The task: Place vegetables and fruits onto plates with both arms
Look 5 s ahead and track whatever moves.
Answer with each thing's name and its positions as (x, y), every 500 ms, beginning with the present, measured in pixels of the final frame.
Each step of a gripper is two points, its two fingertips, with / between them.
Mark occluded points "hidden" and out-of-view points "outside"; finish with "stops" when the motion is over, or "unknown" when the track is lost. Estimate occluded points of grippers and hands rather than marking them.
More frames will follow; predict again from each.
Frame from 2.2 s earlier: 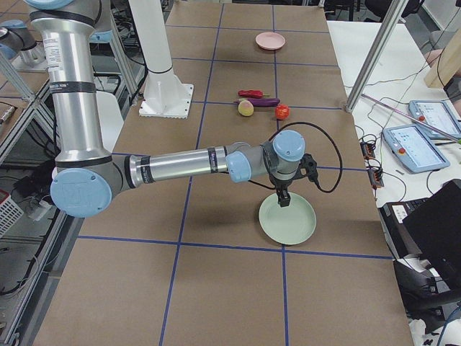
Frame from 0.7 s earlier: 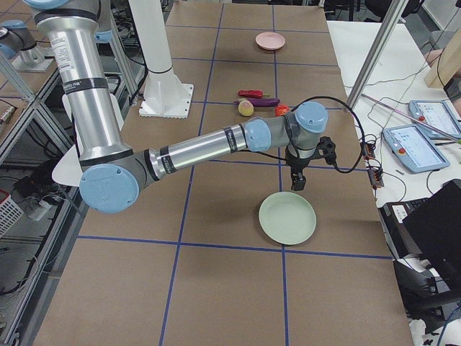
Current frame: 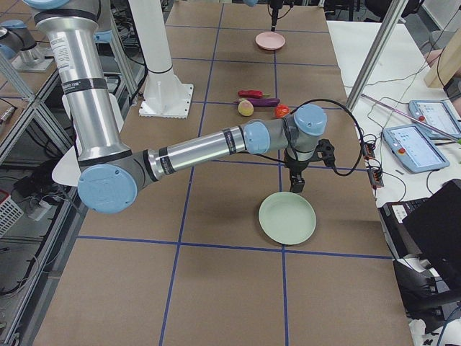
red chili pepper: (252, 94) (252, 94) (252, 94) (252, 94) (252, 94) (252, 93) (257, 87) (274, 62) (277, 46) (276, 32) (275, 30)
robot's left gripper: (273, 27)/(272, 34) (265, 53)/(263, 59) (259, 75)/(256, 83) (256, 84)/(253, 92) (253, 87)/(249, 95) (251, 89)/(249, 96) (253, 89)/(252, 91) (271, 63)/(272, 65) (278, 37)/(279, 38) (275, 28)/(275, 30) (273, 29)/(273, 31)

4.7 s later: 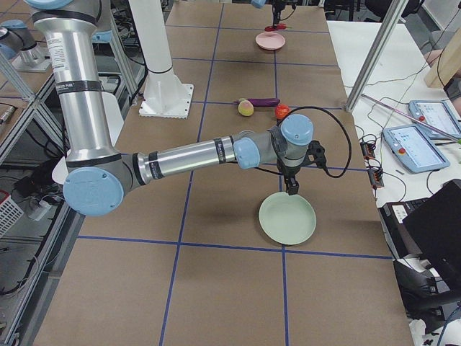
red chili pepper: (276, 27) (275, 32) (273, 36) (272, 40) stops
red pomegranate: (282, 112) hidden hidden hidden hidden (282, 112) (282, 112) (285, 113) (293, 114) (300, 116) (303, 138)
robot's left gripper: (274, 28)/(274, 30) (273, 27)/(274, 32) (275, 24)/(275, 31) (271, 31)/(272, 37) (267, 40)/(269, 45) (265, 44)/(266, 50) (264, 47)/(266, 54) (264, 48)/(266, 55) (264, 51)/(265, 58) (261, 68)/(262, 75) (262, 87)/(263, 95)
robot's right gripper: (282, 169)/(289, 191) (279, 168)/(286, 189) (281, 151)/(287, 171) (281, 119)/(283, 137) (283, 101)/(283, 117) (293, 97)/(288, 111) (292, 100)/(285, 113) (287, 103)/(280, 115) (286, 105)/(279, 117) (294, 107)/(288, 118) (320, 130)/(314, 143)

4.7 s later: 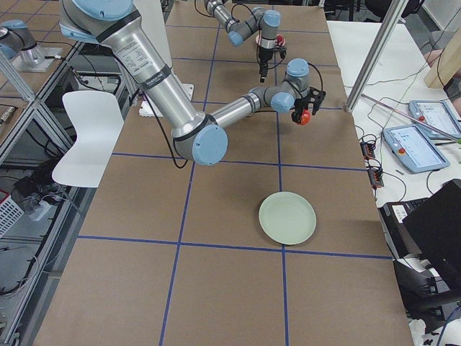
purple eggplant: hidden hidden hidden (261, 93) (264, 72) (267, 52) (269, 41) stops
red pomegranate: (303, 117) (304, 151) (305, 186) (301, 207) (290, 214) (280, 221) (275, 224) stops
robot's left gripper: (261, 75)/(262, 83) (261, 91)/(261, 99) (262, 99)/(262, 106) (265, 100)/(265, 104) (275, 76)/(276, 79) (272, 49)/(272, 52) (270, 38)/(270, 41) (273, 35)/(274, 40) (277, 33)/(278, 40) stops
robot's right gripper: (305, 111)/(299, 123) (322, 145)/(317, 160) (318, 180)/(315, 195) (301, 203)/(298, 219) (292, 207)/(289, 228) (295, 171)/(291, 190) (288, 137)/(281, 154) (272, 116)/(264, 131) (259, 102)/(250, 117) (250, 96)/(240, 109) (251, 100)/(239, 111)

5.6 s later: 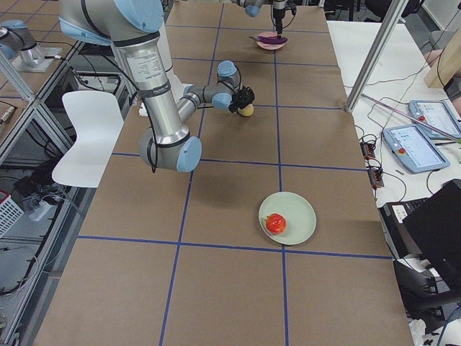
yellow-pink peach: (246, 108) (267, 116) (281, 140) (291, 179) (296, 203) (295, 206) stops
robot's left gripper: (278, 33)/(279, 40) (278, 33)/(279, 40) (278, 33)/(280, 40) (278, 33)/(280, 40) (278, 32)/(280, 39) (279, 30)/(279, 37) (282, 14)/(279, 21) (280, 3)/(276, 11) stops
robot's right gripper: (251, 103)/(239, 113) (263, 105)/(253, 113) (297, 134)/(287, 146) (303, 175)/(296, 189) (299, 194)/(293, 211) (307, 201)/(302, 222) (309, 213)/(311, 238) (301, 214)/(306, 240) (298, 214)/(303, 240) (297, 212)/(301, 238) (296, 211)/(301, 237)

